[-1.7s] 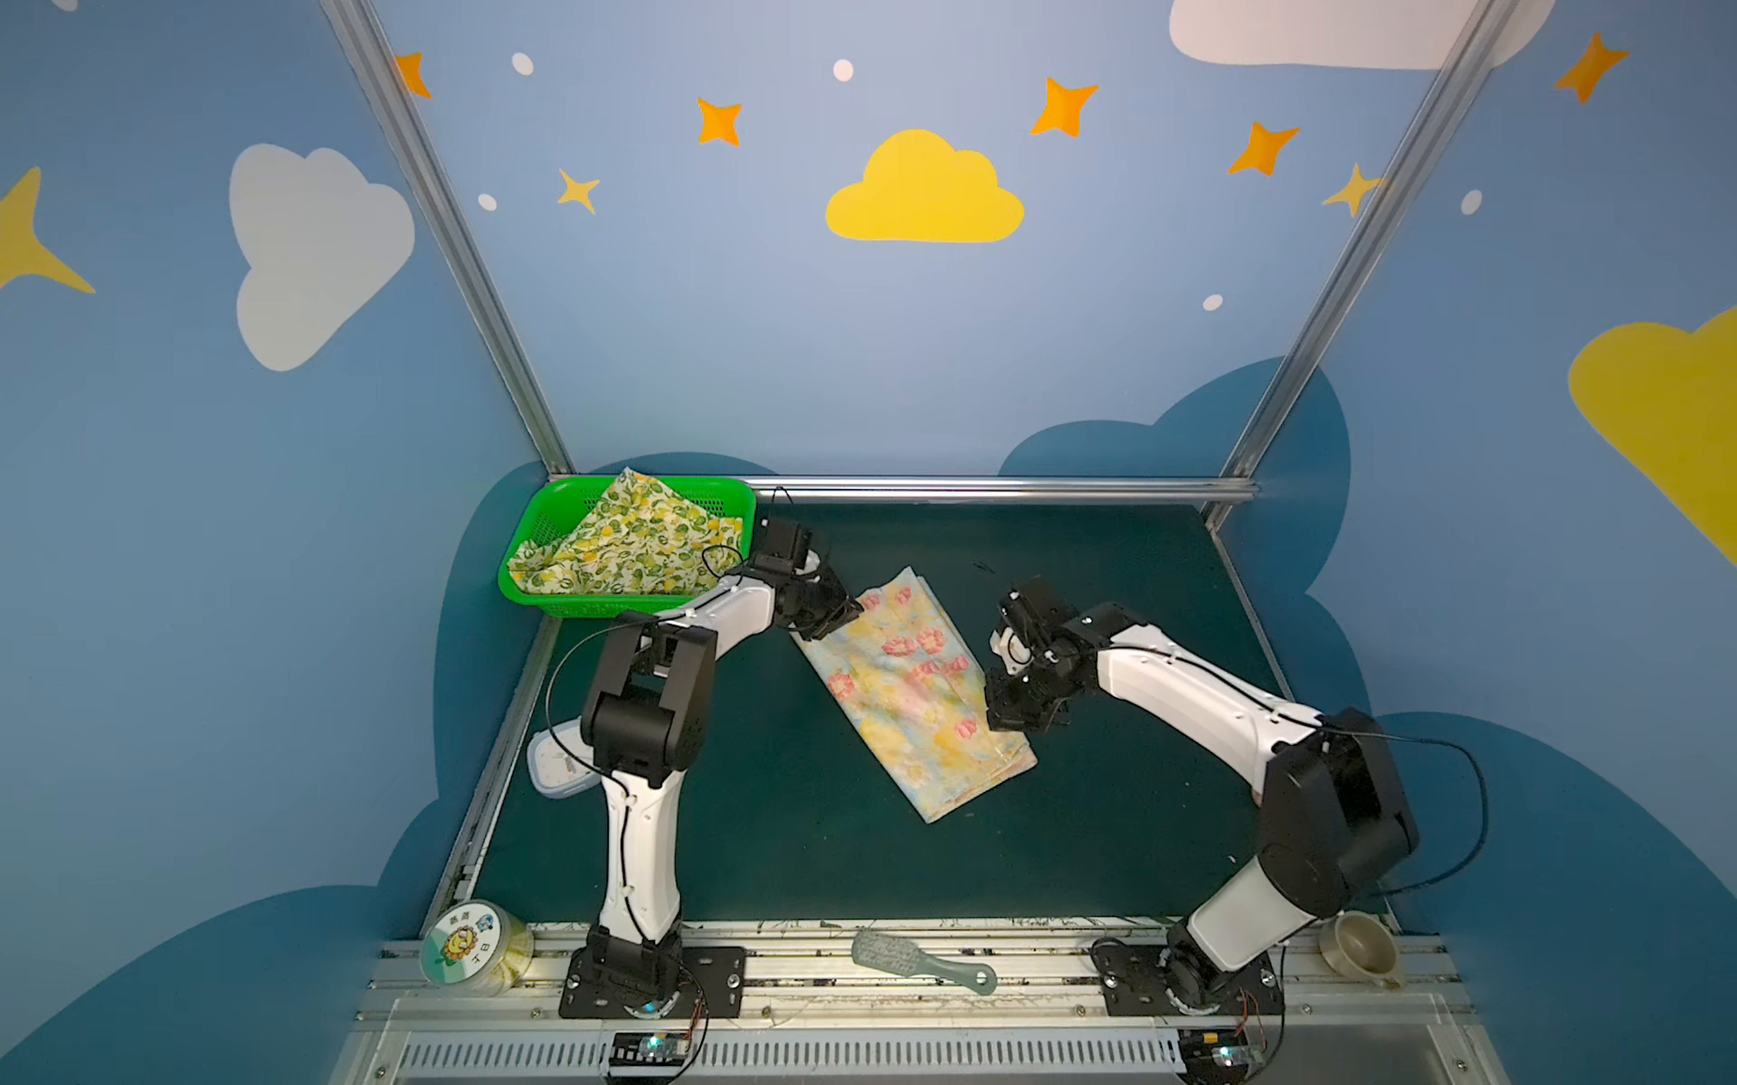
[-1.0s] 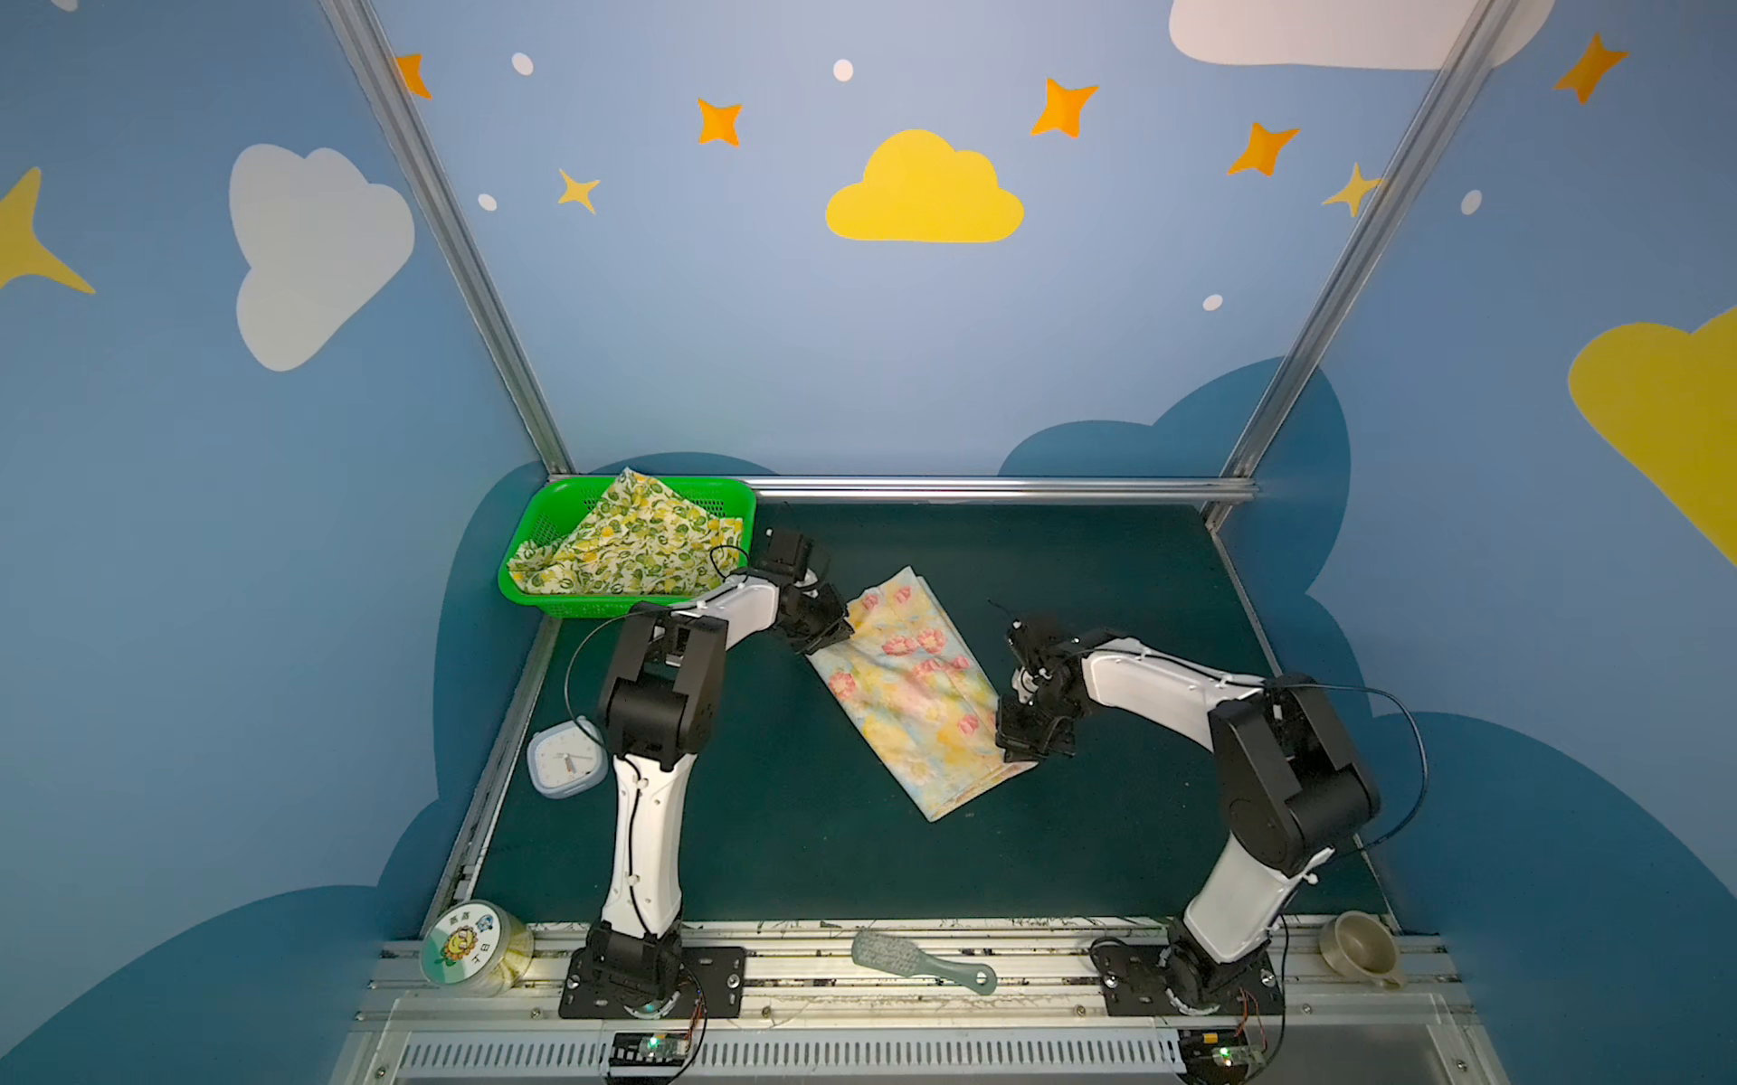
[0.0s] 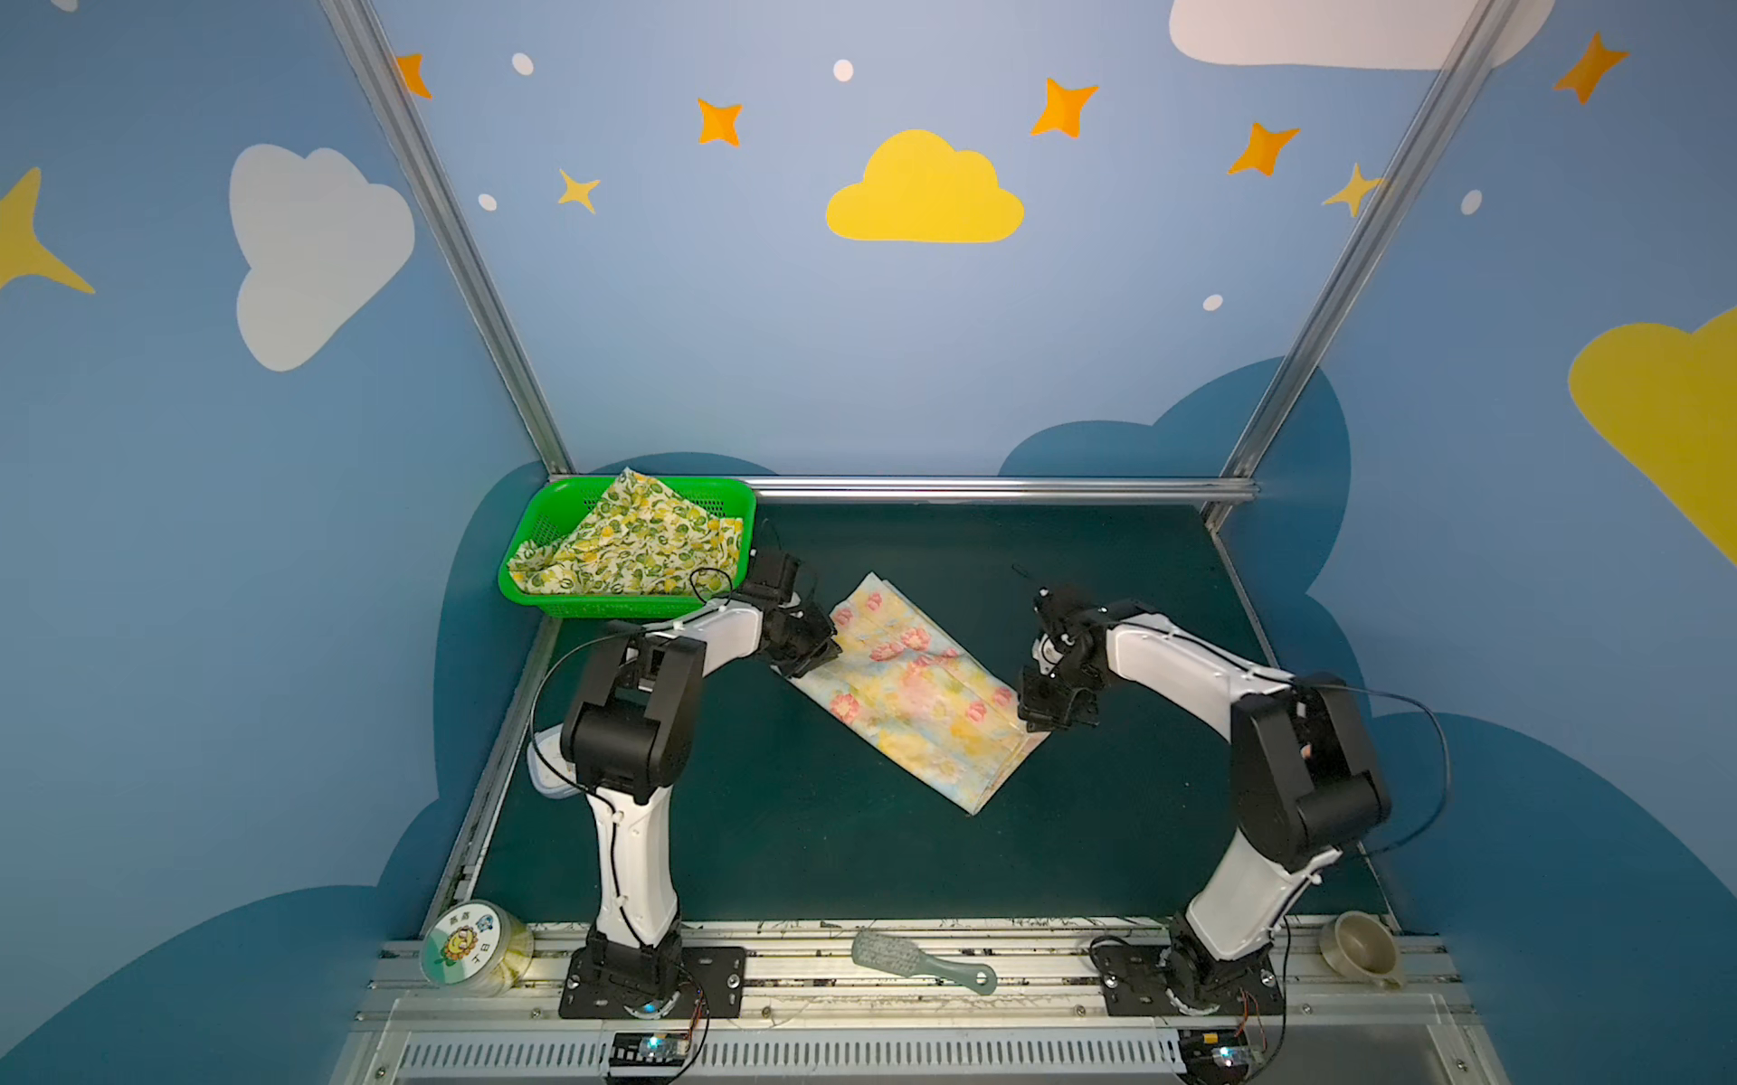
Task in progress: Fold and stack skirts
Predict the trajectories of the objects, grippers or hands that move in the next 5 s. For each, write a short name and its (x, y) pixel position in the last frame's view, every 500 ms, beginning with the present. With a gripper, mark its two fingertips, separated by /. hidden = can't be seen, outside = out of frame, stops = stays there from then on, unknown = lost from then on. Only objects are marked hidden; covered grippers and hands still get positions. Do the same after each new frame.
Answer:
pastel floral skirt: (917, 692) (913, 692) (909, 692) (885, 662) (885, 662) (885, 662) (885, 662) (891, 666) (898, 673) (905, 679) (909, 684)
robot's left gripper: (836, 652)/(839, 649) (843, 622)/(847, 619) (843, 637)/(847, 634) (823, 648)/(827, 645) (786, 648)/(789, 645) (752, 664)/(755, 661) (736, 671)/(740, 668) (773, 691)/(776, 689) (778, 738)/(783, 735) (805, 646)/(809, 642) (817, 645)/(820, 643)
robot's right gripper: (1030, 728)/(1030, 728) (1042, 758)/(1042, 759) (1038, 743)/(1038, 744) (1017, 669)/(1017, 669) (1038, 690)/(1038, 690) (1037, 703)/(1037, 703) (1033, 704)/(1034, 704) (1036, 702)/(1036, 702) (1033, 708)/(1044, 713) (1012, 662)/(1023, 667) (1014, 656)/(1019, 659)

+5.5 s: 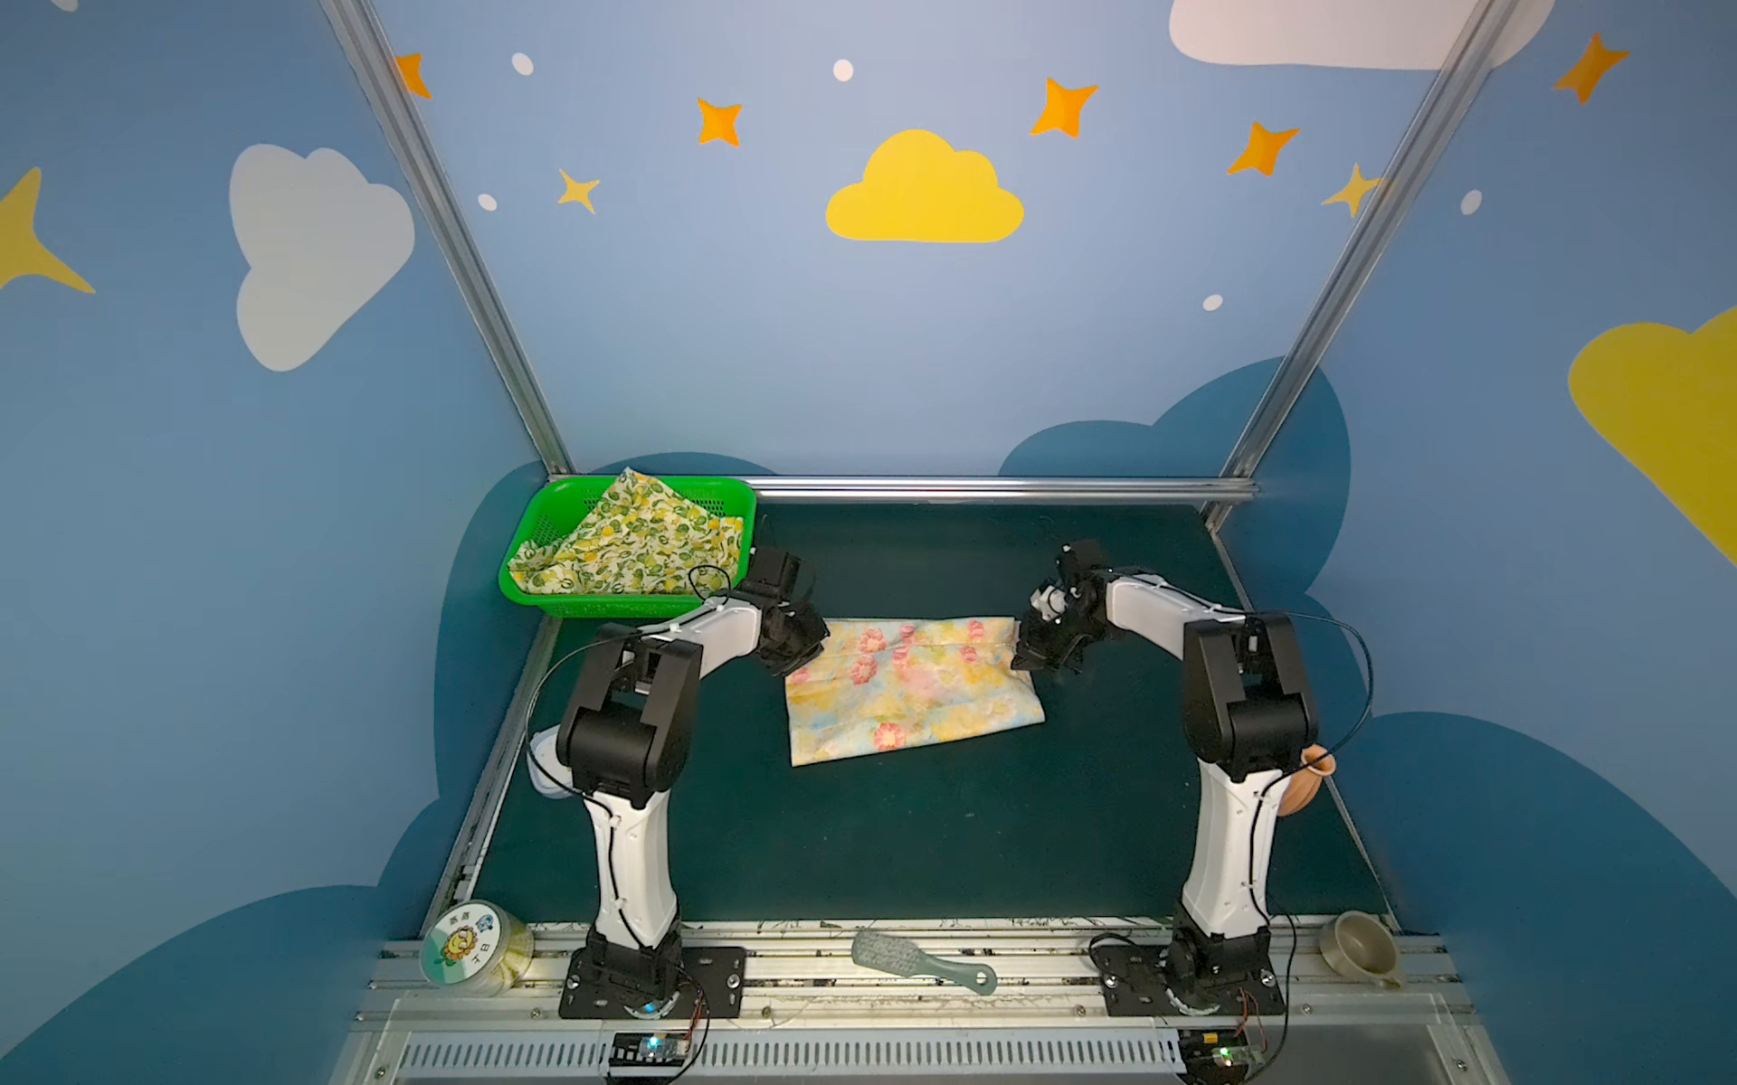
robot's left gripper: (818, 651)/(821, 648) (816, 654)/(819, 652) (820, 654)/(824, 651) (912, 644)/(916, 642) (930, 671)/(935, 669) (939, 683)/(943, 681) (960, 690)/(965, 689) (969, 699)/(974, 698) stops
robot's right gripper: (1012, 666)/(1012, 666) (1025, 660)/(1026, 660) (1031, 665)/(1040, 671) (1029, 654)/(1046, 668) (1012, 684)/(1028, 697) (1010, 709)/(1029, 724) (1012, 692)/(1029, 708) (1006, 687)/(1022, 702) (997, 683)/(1012, 697) (994, 683)/(1005, 694) (985, 683)/(995, 694)

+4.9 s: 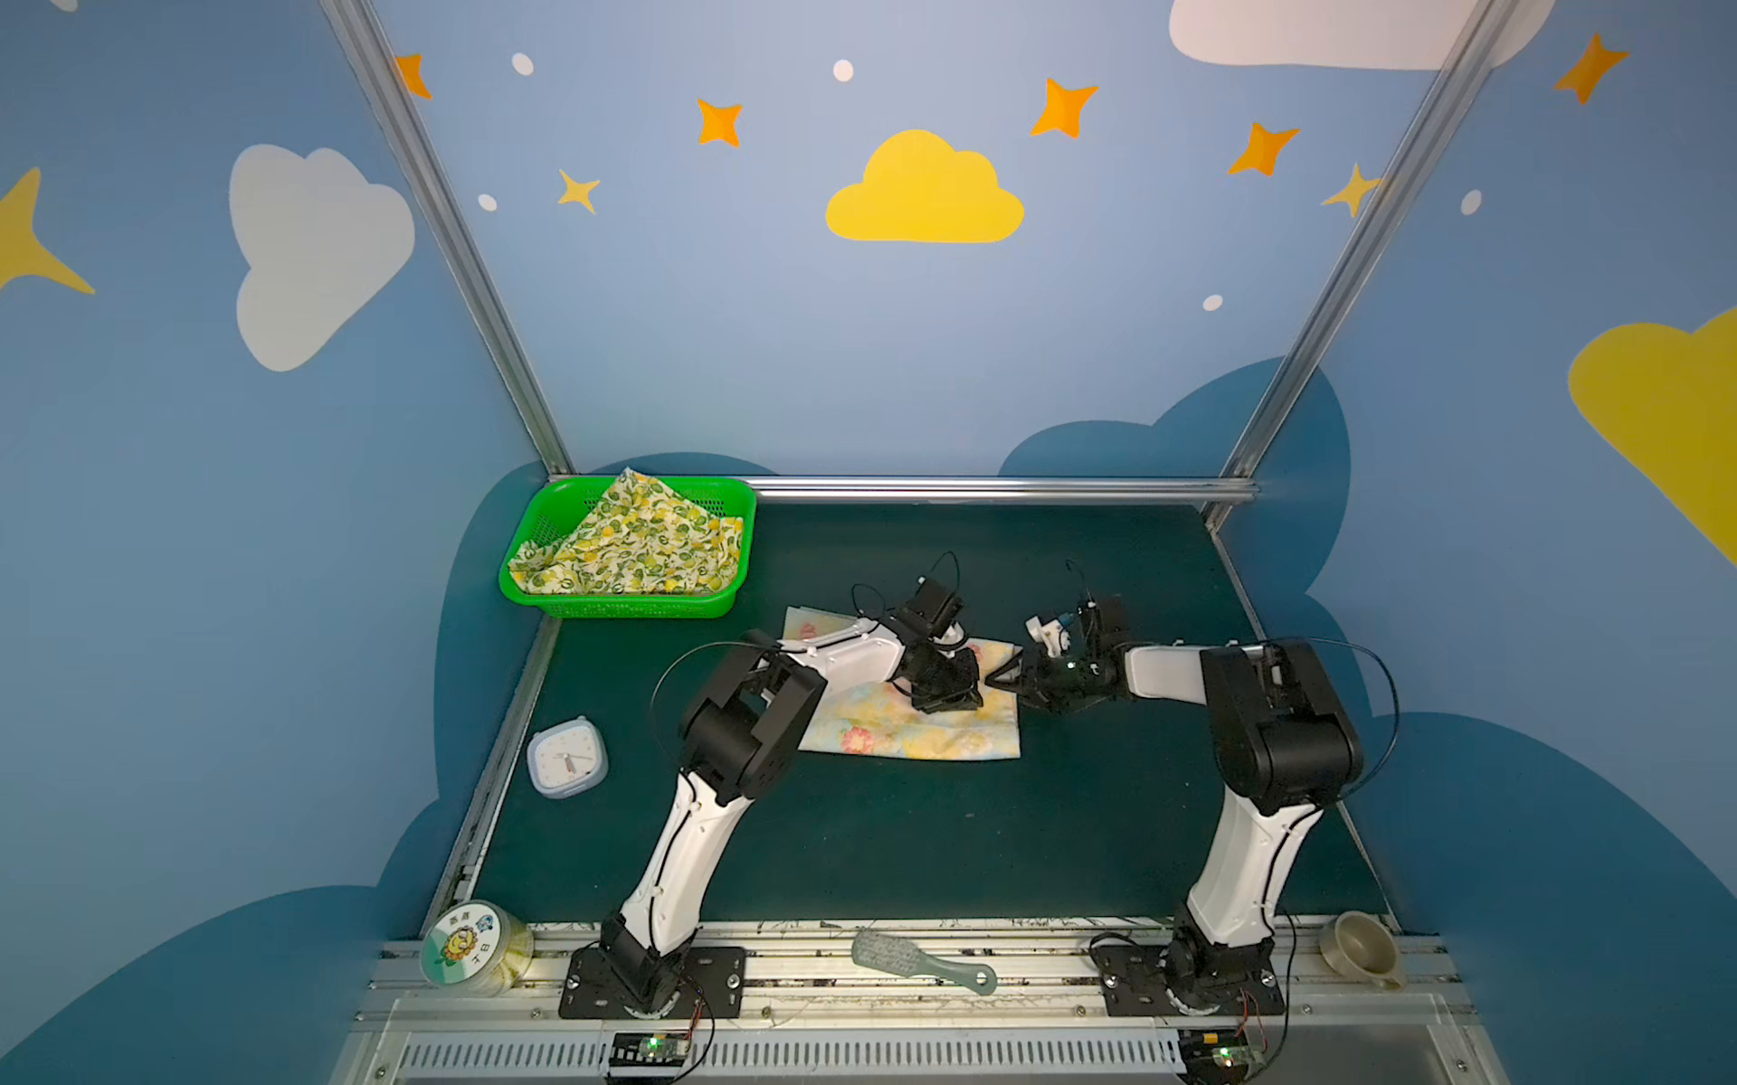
pastel floral skirt: (893, 689) (893, 689) (893, 693) (915, 707) (956, 712) (987, 717) (1009, 726) (1012, 727) (1015, 727) (1005, 731) (996, 735)
robot's left gripper: (978, 705)/(982, 703) (978, 704)/(982, 703) (978, 704)/(982, 703) (924, 663)/(928, 662) (885, 699)/(888, 697) (915, 725)/(918, 723) (956, 735)/(959, 733) (1021, 763)/(1024, 762) (1036, 770)/(1039, 769) (1042, 765)/(1045, 764) (987, 735)/(989, 734)
robot's right gripper: (986, 683)/(997, 694) (983, 684)/(993, 694) (987, 695)/(988, 695) (1008, 700)/(1009, 701) (1045, 680)/(1047, 681) (1065, 663)/(1066, 664) (1065, 670)/(1067, 670) (1066, 664)/(1067, 664) (1064, 660)/(1066, 661) (1033, 681)/(1034, 682) (1031, 680)/(1032, 681)

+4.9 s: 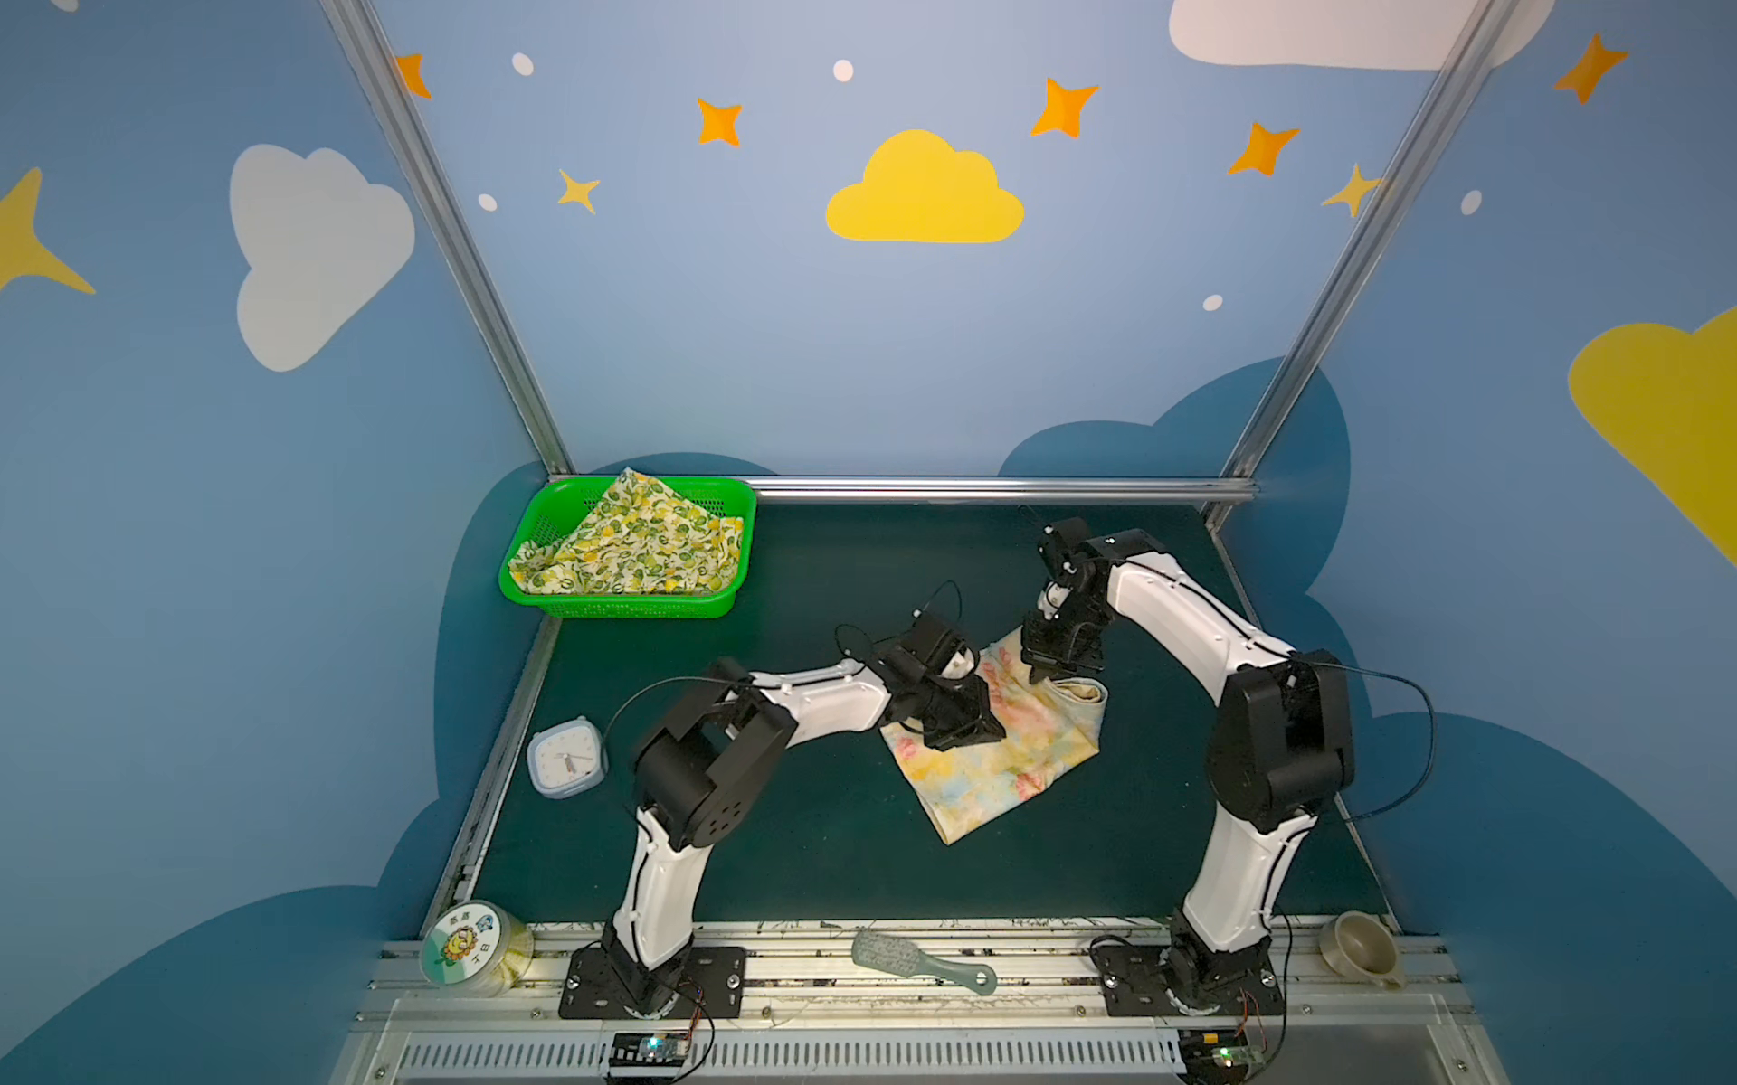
pastel floral skirt: (996, 735) (996, 735) (990, 740) (981, 744) (971, 749) (964, 755) (957, 759) (950, 762) stops
robot's left gripper: (1002, 737)/(1005, 736) (969, 780)/(972, 779) (996, 777)/(998, 776) (986, 777)/(987, 776) (940, 788)/(942, 788) (943, 787)/(944, 787) (928, 784)/(929, 783) (895, 783)/(896, 783) (894, 771)/(894, 771) (883, 778)/(884, 778) (876, 756)/(878, 755)
robot's right gripper: (1031, 681)/(1032, 681) (1028, 678)/(1029, 679) (1011, 679)/(1013, 680) (993, 692)/(994, 693) (977, 697)/(978, 697) (952, 721)/(953, 722) (932, 731)/(933, 732) (931, 737)/(932, 737) (934, 744)/(935, 744) (922, 753)/(923, 753) (915, 761)/(926, 763)

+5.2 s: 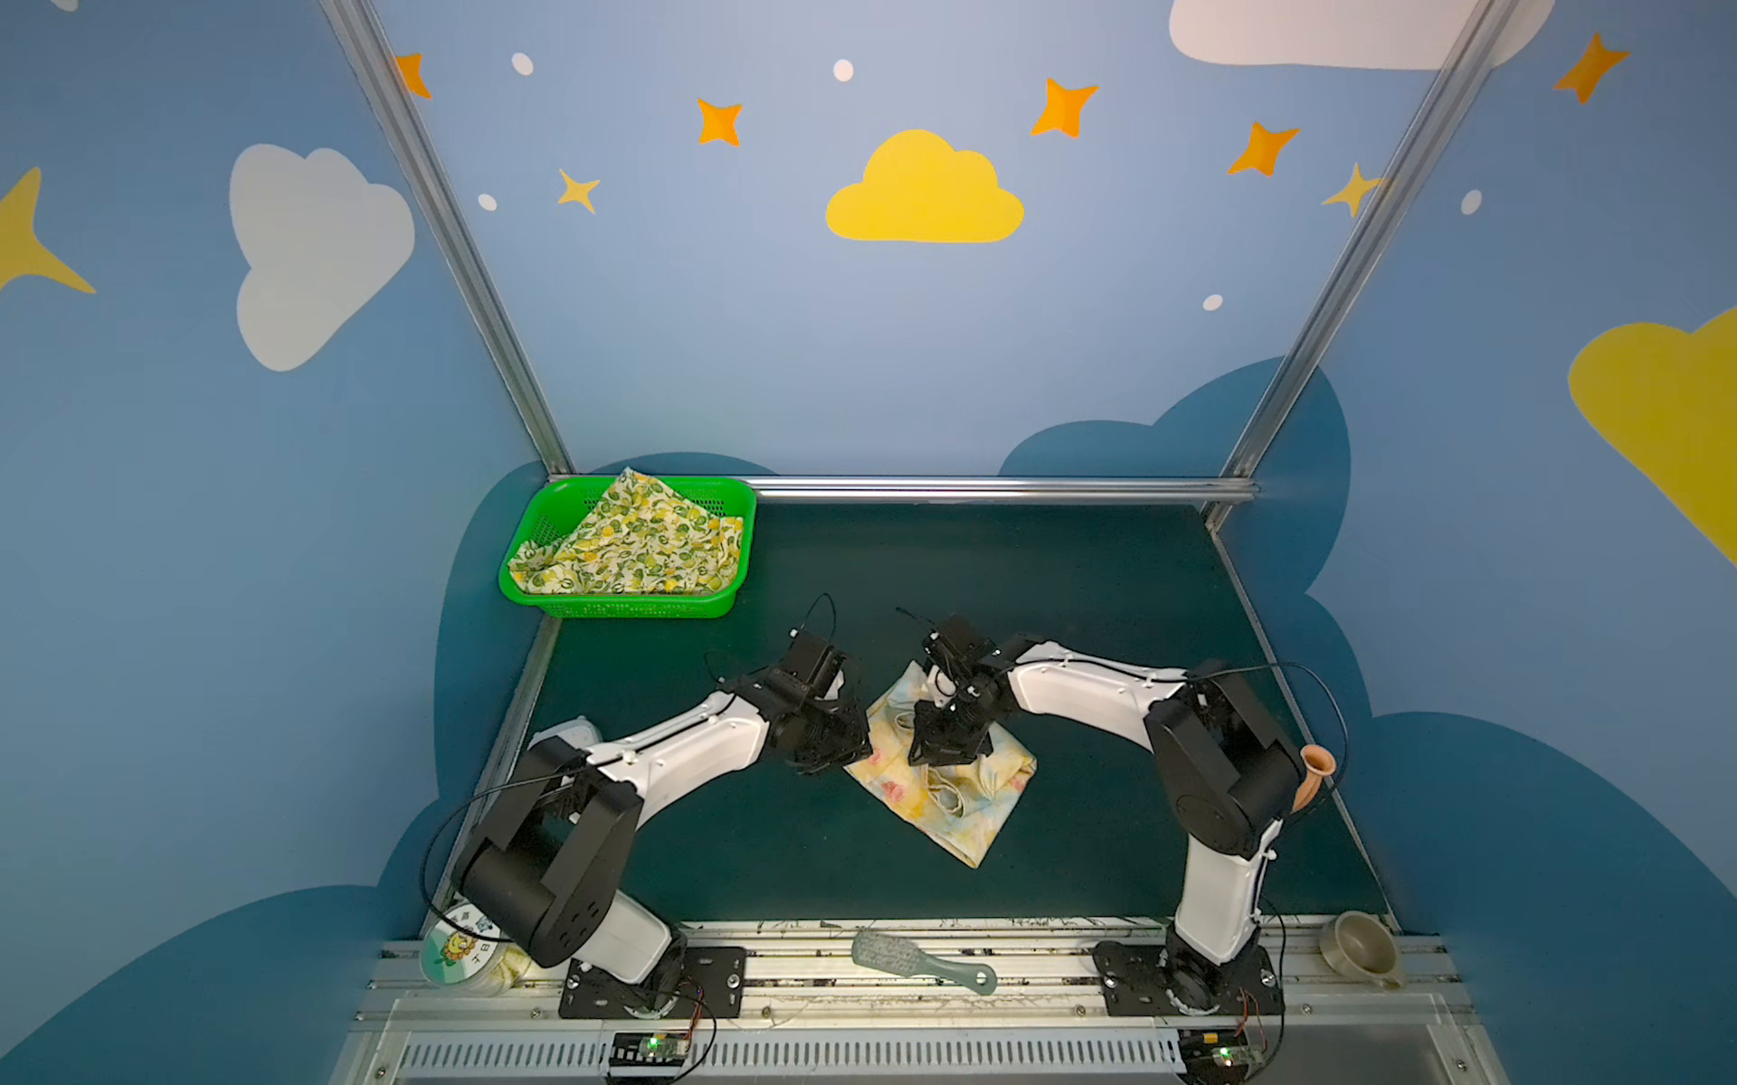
robot's left gripper: (870, 752)/(871, 752) (860, 728)/(863, 727) (892, 687)/(896, 686) (878, 719)/(899, 709) (881, 716)/(902, 705) (902, 708)/(918, 700) (895, 732)/(909, 725) (911, 692)/(924, 686) (906, 706)/(920, 698) (914, 715)/(927, 707) (921, 668)/(935, 662)
robot's right gripper: (910, 763)/(927, 765) (901, 754)/(923, 758) (914, 769)/(932, 773) (930, 778)/(950, 781) (950, 807)/(958, 808) (939, 786)/(942, 786) (946, 811)/(947, 811) (927, 811)/(928, 811) (976, 724)/(976, 724) (982, 773)/(982, 773) (943, 783)/(943, 783)

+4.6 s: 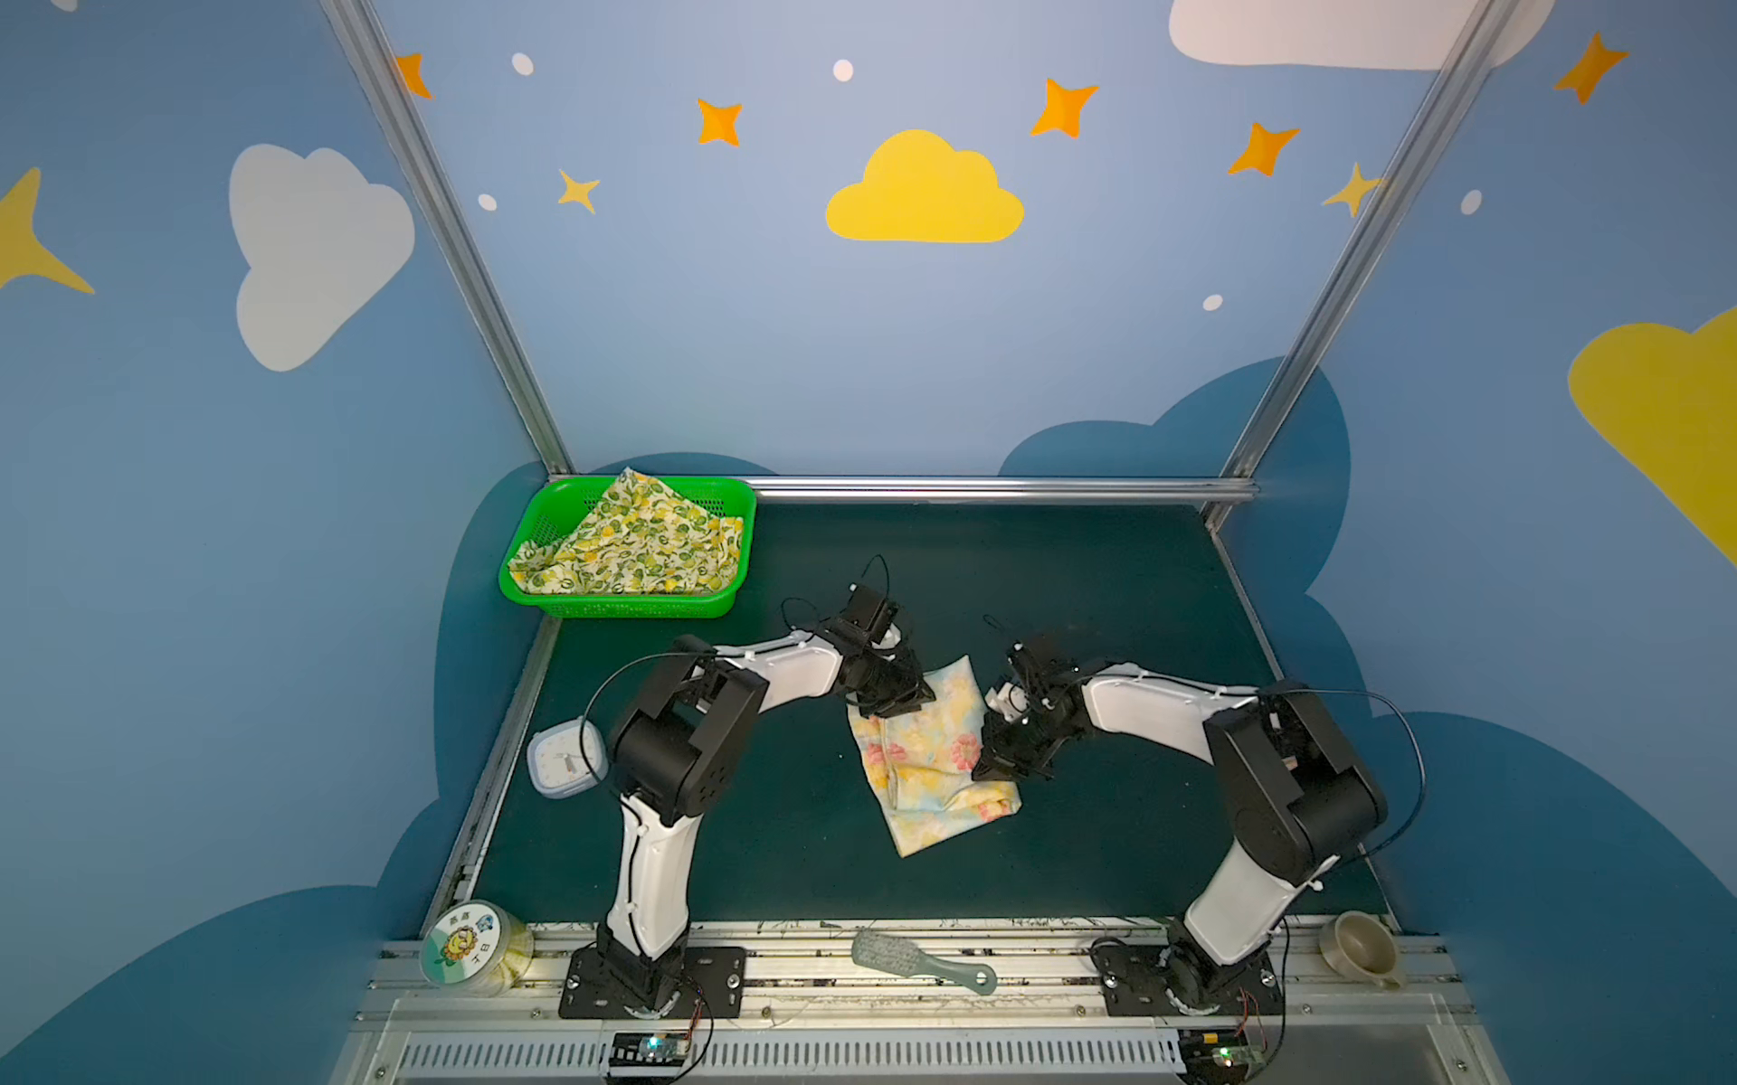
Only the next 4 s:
pastel floral skirt: (928, 757) (924, 760) (920, 763) (913, 764) (893, 759) (885, 756) stops
robot's left gripper: (919, 705)/(932, 697) (911, 671)/(928, 663) (872, 778)/(893, 766) (874, 763)/(893, 753) (872, 703)/(891, 695) (836, 705)/(865, 690) (827, 721)/(851, 706) (839, 714)/(840, 714) (819, 708)/(819, 708)
robot's right gripper: (975, 780)/(976, 780) (944, 748)/(950, 750) (956, 690)/(965, 694) (965, 725)/(969, 727) (953, 794)/(957, 796) (949, 702)/(970, 709) (945, 708)/(961, 713) (944, 703)/(944, 703) (931, 684)/(931, 684)

